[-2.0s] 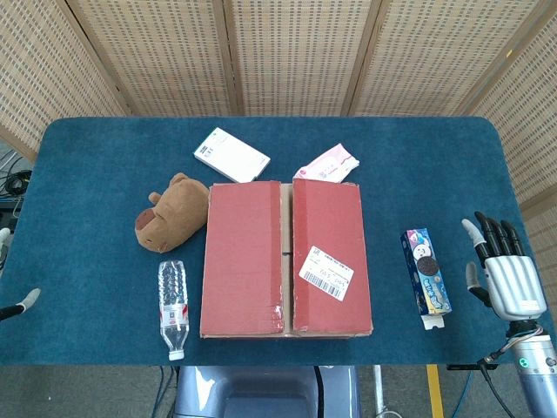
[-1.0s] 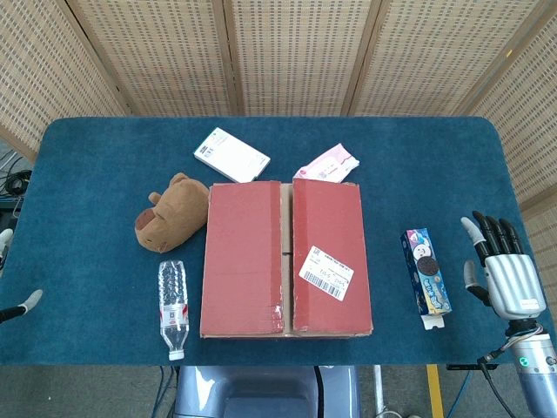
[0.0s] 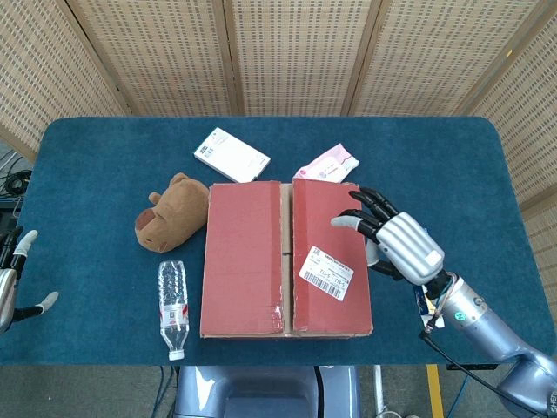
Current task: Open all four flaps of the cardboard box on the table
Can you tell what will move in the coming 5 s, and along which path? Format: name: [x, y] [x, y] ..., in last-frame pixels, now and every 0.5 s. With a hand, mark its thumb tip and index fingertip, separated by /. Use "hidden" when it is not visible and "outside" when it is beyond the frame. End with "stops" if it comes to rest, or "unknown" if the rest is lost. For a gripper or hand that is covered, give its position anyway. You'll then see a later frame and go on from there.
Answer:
red cardboard box: [286, 259] [286, 259] [286, 259] [286, 259] [286, 259] [287, 259] [288, 258] [288, 258] [294, 257] [305, 255] [310, 257]
left robot hand: [57, 293]/[36, 232] [60, 291]/[40, 230] [63, 290]/[44, 229] [60, 291]/[41, 230] [60, 291]/[40, 230] [59, 291]/[40, 231] [59, 288]/[38, 227] [56, 285]/[34, 225] [54, 282]/[33, 222] [57, 280]/[39, 218] [61, 275]/[47, 212]
right robot hand: [371, 242]/[332, 222] [341, 250]/[304, 238] [317, 271]/[282, 262] [309, 272]/[278, 263] [312, 269]/[281, 261] [317, 266]/[286, 259] [330, 261]/[298, 252] [354, 247]/[323, 236] [387, 234]/[354, 220] [407, 229]/[373, 213] [421, 226]/[388, 209]

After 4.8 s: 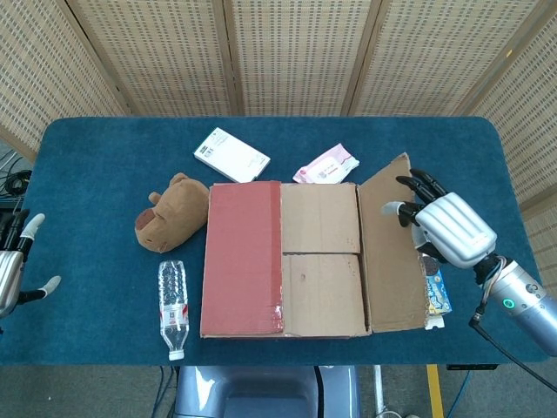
left robot hand: [59, 278]/[44, 215] [63, 270]/[52, 207] [97, 264]/[102, 201] [144, 239]/[182, 205] [210, 237]/[246, 226] [252, 241]/[284, 236] [267, 250]/[291, 247] [272, 254]/[292, 253] [264, 248]/[282, 247] [245, 235]/[268, 232] [209, 219]/[234, 214]
right robot hand: [416, 227]/[383, 211] [427, 223]/[395, 207] [434, 225]/[401, 205] [445, 237]/[414, 204] [453, 240]/[423, 206] [457, 241]/[427, 206] [462, 242]/[433, 207] [466, 243]/[437, 207] [466, 242]/[438, 206] [465, 240]/[437, 204] [460, 239]/[430, 205]

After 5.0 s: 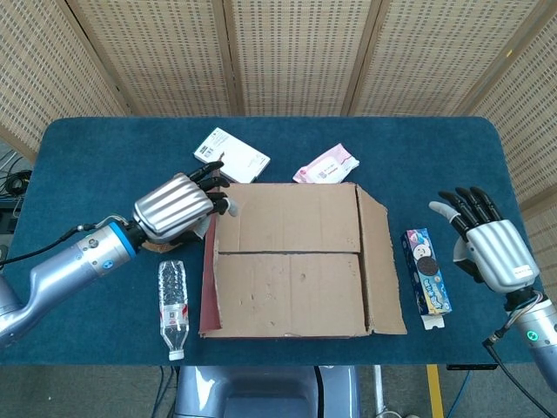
red cardboard box: [300, 259] [284, 260] [270, 260] [270, 260] [270, 260] [270, 260] [270, 260] [270, 260] [270, 260] [270, 256] [272, 246]
left robot hand: [209, 219]/[234, 214] [177, 215]/[199, 207] [155, 217]/[175, 197] [174, 241]/[200, 181] [199, 249]/[225, 191] [217, 254]/[241, 199] [226, 255]/[249, 201] [226, 251]/[248, 191] [218, 224]/[236, 158] [219, 186]/[231, 120] [230, 167]/[240, 104]
right robot hand: [460, 239]/[430, 205] [457, 239]/[427, 204] [454, 239]/[424, 204] [454, 240]/[424, 206] [455, 241]/[425, 206] [459, 242]/[430, 206] [462, 242]/[434, 206] [465, 242]/[436, 206] [466, 241]/[437, 206] stops

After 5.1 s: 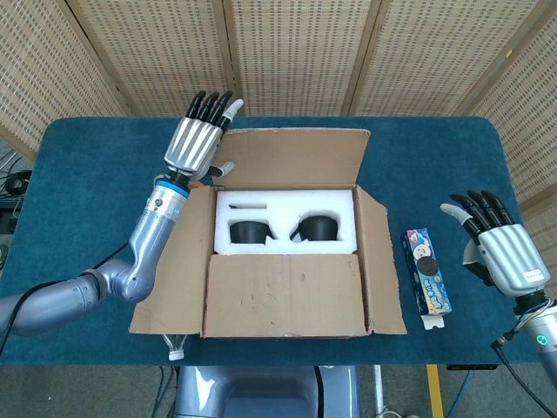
red cardboard box: [272, 244] [271, 253] stops
left robot hand: [232, 164]/[242, 102] [225, 159]/[235, 97] [210, 200]/[221, 138] [227, 237]/[228, 201] [244, 258]/[241, 237] [252, 269]/[247, 250] [258, 277]/[252, 255] [257, 269]/[257, 255] [254, 269]/[262, 263] [240, 281]/[261, 286] [224, 307]/[251, 320]
right robot hand: [470, 242]/[442, 206] [471, 242]/[442, 206] [467, 245]/[437, 210] [468, 247]/[439, 211] [471, 247]/[442, 212] [475, 248]/[447, 212] [481, 249]/[454, 212] [480, 247]/[453, 210] [477, 246]/[449, 210] [474, 246]/[446, 210] [472, 246]/[444, 210]

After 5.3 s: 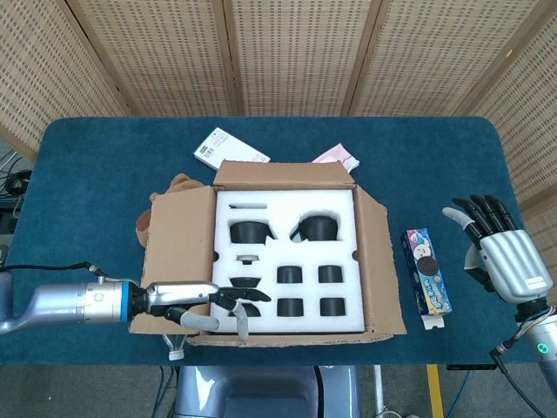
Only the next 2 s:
red cardboard box: [271, 258] [273, 281] stops
left robot hand: [218, 326]/[244, 340] [227, 346]/[247, 353] [207, 320]/[226, 297] [154, 289]/[162, 246] [103, 278]/[96, 234]

